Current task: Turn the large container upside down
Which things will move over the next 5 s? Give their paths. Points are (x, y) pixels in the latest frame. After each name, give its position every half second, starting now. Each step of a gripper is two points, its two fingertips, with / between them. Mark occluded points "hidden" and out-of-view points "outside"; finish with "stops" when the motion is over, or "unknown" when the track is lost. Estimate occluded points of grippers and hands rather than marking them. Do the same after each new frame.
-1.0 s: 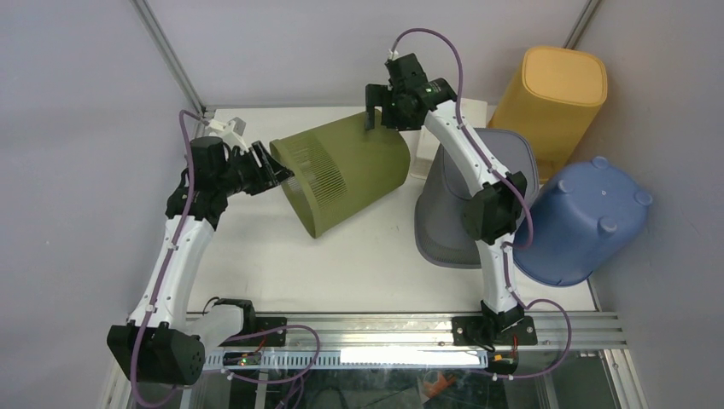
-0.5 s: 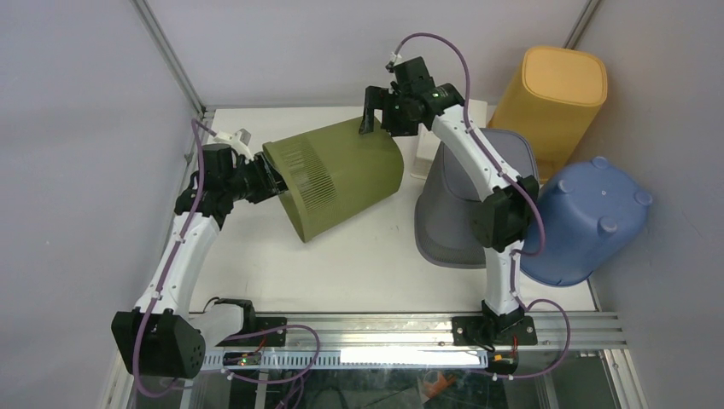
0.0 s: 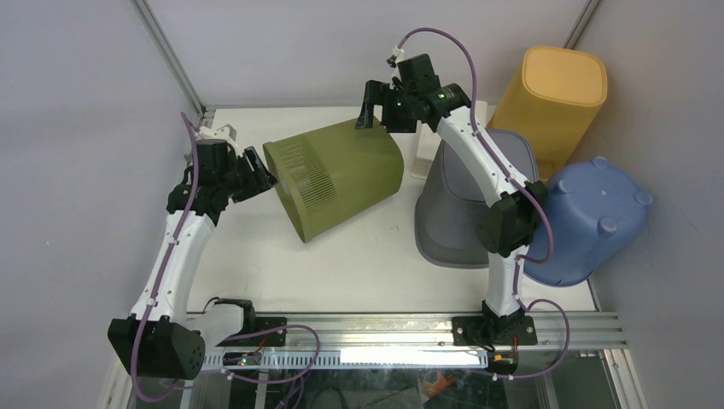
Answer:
large olive green bin: (333, 175) (333, 175) (333, 175) (333, 175) (335, 172) (346, 156) (341, 159) (330, 166) stops
robot's left gripper: (257, 187)/(274, 180) (257, 165)/(274, 157) (273, 174)/(285, 167) (279, 173)/(285, 170) (277, 172)/(281, 170) (281, 170)/(284, 167) (285, 194)/(289, 191) (279, 191)/(288, 187) (246, 153)/(278, 149) (241, 163)/(272, 151) (238, 163)/(269, 153)
robot's right gripper: (358, 126)/(387, 129) (367, 124)/(397, 127) (364, 131)/(393, 135) (366, 137)/(387, 141) (383, 132)/(388, 133) (381, 108)/(387, 109) (339, 110)/(353, 110) (345, 118)/(366, 117) (388, 177)/(421, 163) (417, 159)/(457, 151) (440, 141)/(481, 140)

